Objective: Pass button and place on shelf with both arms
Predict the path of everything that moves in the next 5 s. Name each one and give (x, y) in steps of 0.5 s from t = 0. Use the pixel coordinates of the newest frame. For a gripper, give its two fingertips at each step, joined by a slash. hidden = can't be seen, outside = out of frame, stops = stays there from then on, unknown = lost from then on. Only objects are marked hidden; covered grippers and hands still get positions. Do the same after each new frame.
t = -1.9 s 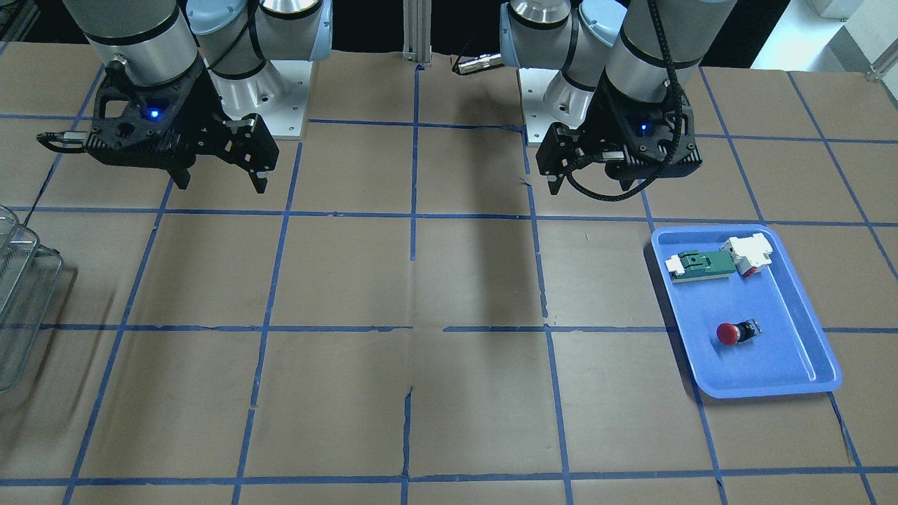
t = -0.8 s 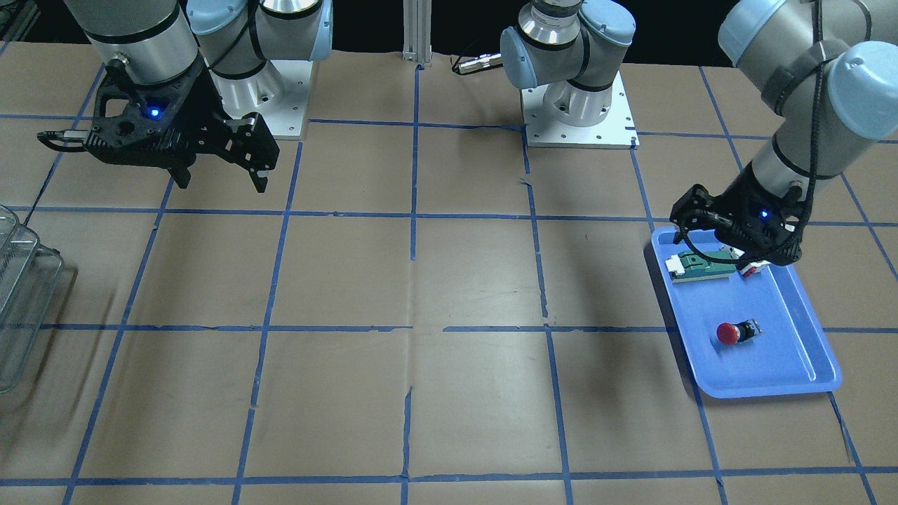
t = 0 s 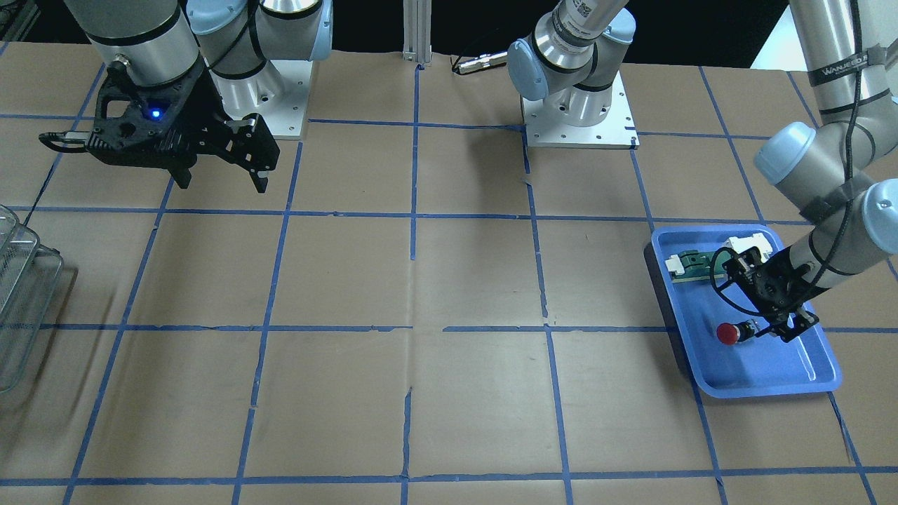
red push button: (738, 332) (738, 332) (734, 329) (646, 306) (534, 277) (422, 249) (333, 198) (286, 169) (266, 153) (253, 140) (251, 133)
robot's left gripper: (753, 333)/(719, 291) (746, 346)/(716, 305) (740, 336)/(727, 318) (705, 321)/(696, 304) (579, 299)/(572, 279) (435, 264)/(431, 241) (334, 213)/(333, 190) (285, 186)/(288, 165) (272, 177)/(276, 156) (261, 163)/(266, 142) (256, 154)/(261, 133)
robot's right gripper: (261, 188)/(190, 184) (263, 188)/(193, 184) (261, 189)/(191, 187) (257, 176)/(182, 177) (224, 160)/(145, 178) (247, 127)/(182, 175) (209, 109)/(160, 171) (209, 95)/(173, 158) (227, 81)/(195, 141) (242, 80)/(216, 141) (247, 84)/(225, 144)

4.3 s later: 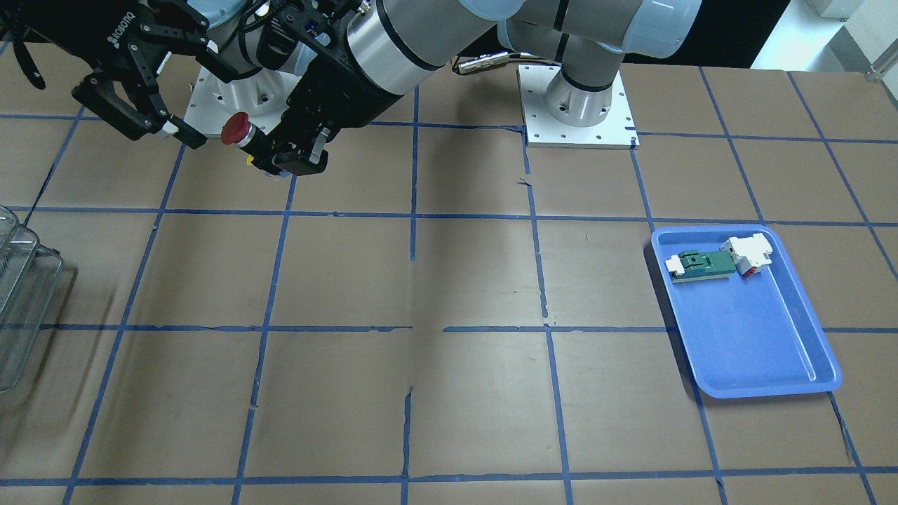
red push button: (254, 143) (252, 136) (249, 128) (247, 121) (248, 116) (248, 112) (238, 115) (180, 159) hidden hidden hidden
robot's left gripper: (265, 167)/(270, 145) (257, 158)/(262, 137) (256, 150)/(262, 129) (257, 146)/(262, 125) (256, 142)/(261, 121) (257, 139)/(262, 118) (263, 139)/(274, 95) (351, 150)/(343, 90) (436, 167)/(399, 113) (467, 174)/(423, 125) (461, 170)/(418, 120)
robot's right gripper: (234, 80)/(205, 141) (245, 83)/(222, 144) (251, 83)/(228, 144) (258, 80)/(235, 140) (261, 98)/(249, 130) (260, 100)/(250, 126) (260, 101)/(251, 125) (212, 137)/(201, 161) (31, 216)/(11, 237) outside outside

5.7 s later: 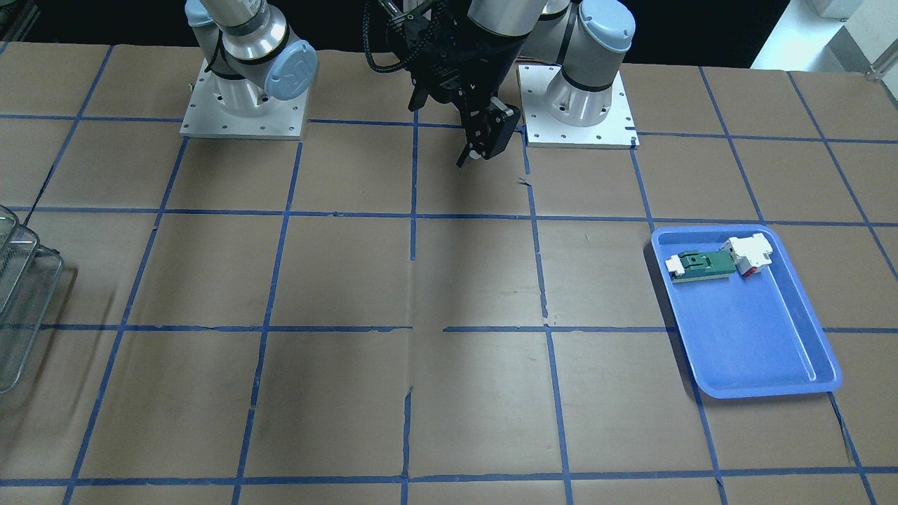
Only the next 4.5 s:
robot's right gripper: outside outside (75, 161)/outside (191, 150)/(114, 179) (247, 153)/(171, 171) (243, 178)/(167, 180) (243, 184)/(169, 184) (242, 184)/(167, 184) (241, 184)/(167, 183) (232, 186)/(158, 184)

